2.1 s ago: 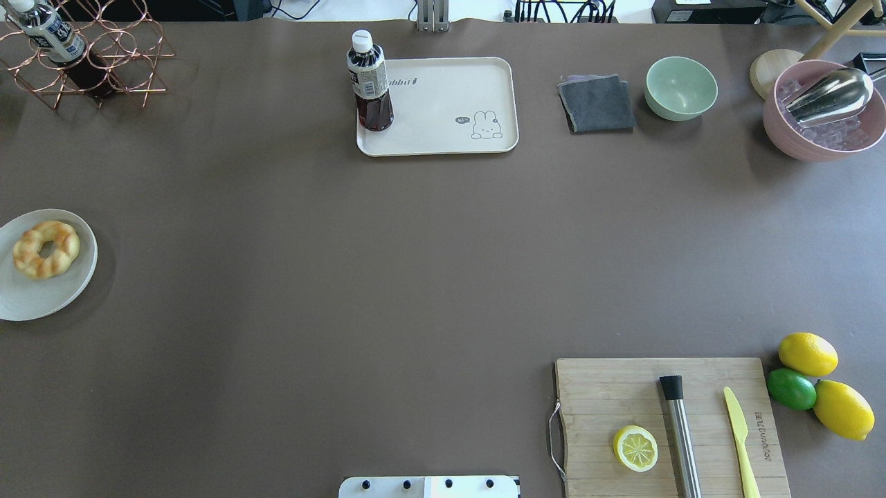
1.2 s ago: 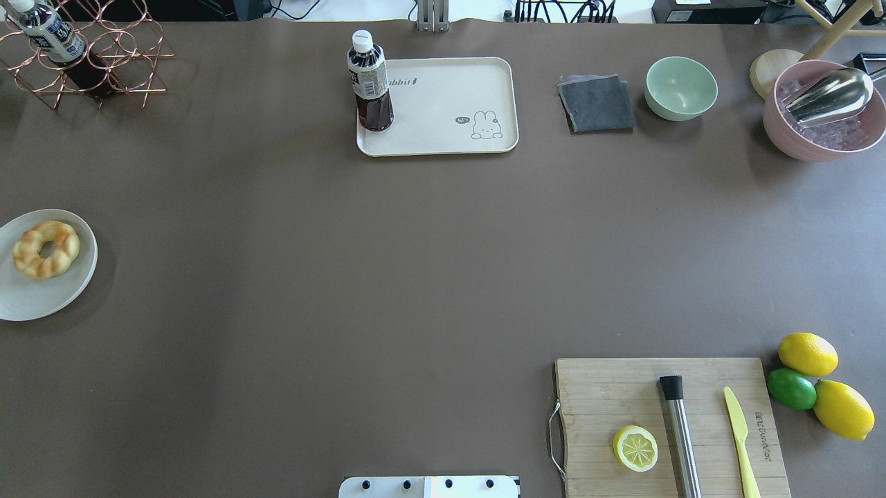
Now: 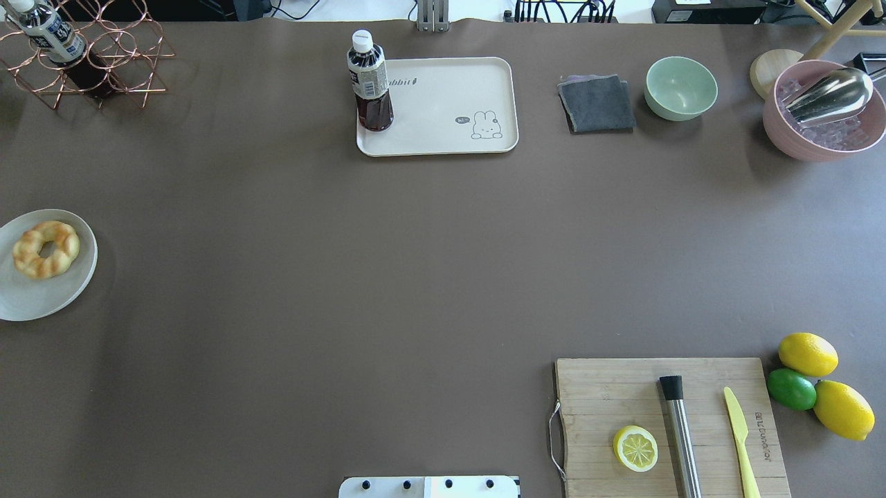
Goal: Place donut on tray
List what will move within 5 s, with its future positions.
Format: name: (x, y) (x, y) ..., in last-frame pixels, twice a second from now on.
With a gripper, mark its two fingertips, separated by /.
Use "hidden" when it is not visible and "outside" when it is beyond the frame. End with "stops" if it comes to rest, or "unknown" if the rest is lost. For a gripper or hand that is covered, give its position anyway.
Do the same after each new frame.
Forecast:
braided golden donut: (46, 249) (46, 249) (46, 249) (46, 249) (51, 246) (92, 231) (190, 208) (320, 207) (394, 217) (436, 231) (456, 237)
round white plate: (37, 264) (37, 264) (37, 264) (38, 264) (43, 261) (84, 246) (190, 224) (327, 223) (407, 234) (451, 248) (471, 253)
robot's left gripper: outside outside outside outside outside (30, 233)/(31, 233) (140, 234)/(141, 234) (248, 230)/(250, 230) (344, 248)/(346, 248) (389, 267)/(390, 266) (404, 268)/(406, 267)
robot's right gripper: outside outside outside outside outside outside (850, 193)/outside (734, 187)/(781, 194) (624, 199)/(672, 212) (554, 216)/(606, 232) (528, 242)/(583, 257)

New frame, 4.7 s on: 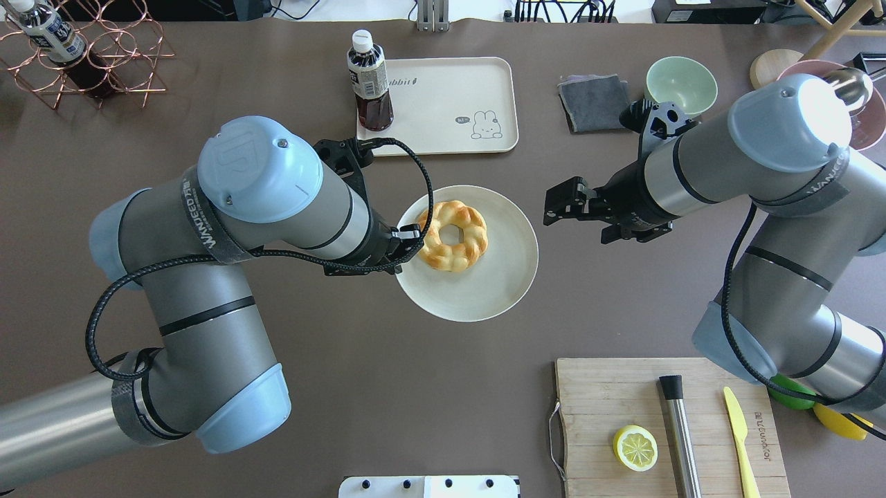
braided golden donut: (451, 237) (458, 237) (465, 237) (467, 235) (460, 231) (455, 227) (453, 164) (451, 96) (449, 90) (440, 77) (439, 76)
round white plate: (467, 253) (474, 254) (481, 254) (486, 253) (485, 250) (485, 247) (475, 183) (462, 115) (458, 107) (452, 98) (451, 97)
robot's left gripper: (396, 268)/(398, 268) (409, 271)/(411, 270) (413, 271)/(415, 271) (413, 272)/(414, 272) (390, 276)/(427, 263) (356, 273)/(414, 251) (345, 271)/(403, 249) (337, 269)/(394, 246) stops
robot's right gripper: (539, 227)/(593, 243) (526, 248)/(580, 262) (529, 257)/(562, 265) (544, 261)/(549, 262) (546, 259)/(549, 259) (543, 241)/(546, 242) (513, 167)/(516, 168) (506, 133)/(508, 135) (500, 127)/(501, 129) (492, 120)/(494, 122) (479, 104)/(498, 121)

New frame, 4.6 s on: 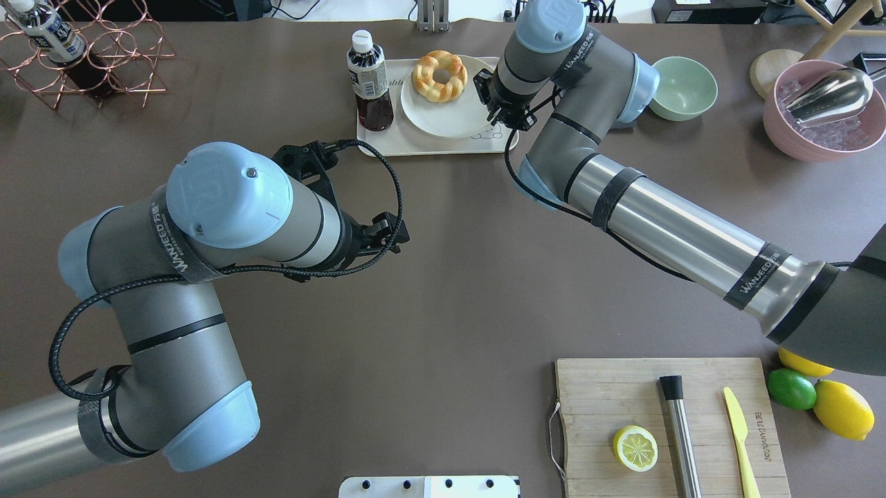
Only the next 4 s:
robot's left gripper: (335, 269)/(392, 247) (334, 268)/(391, 246) (295, 255)/(354, 240) (189, 212)/(254, 219) (61, 185)/(119, 204) outside outside outside outside
robot's right gripper: (492, 120)/(494, 122) (477, 101)/(500, 120) (514, 101)/(556, 127) (670, 128)/(716, 142) (818, 168)/(865, 171) outside outside stops

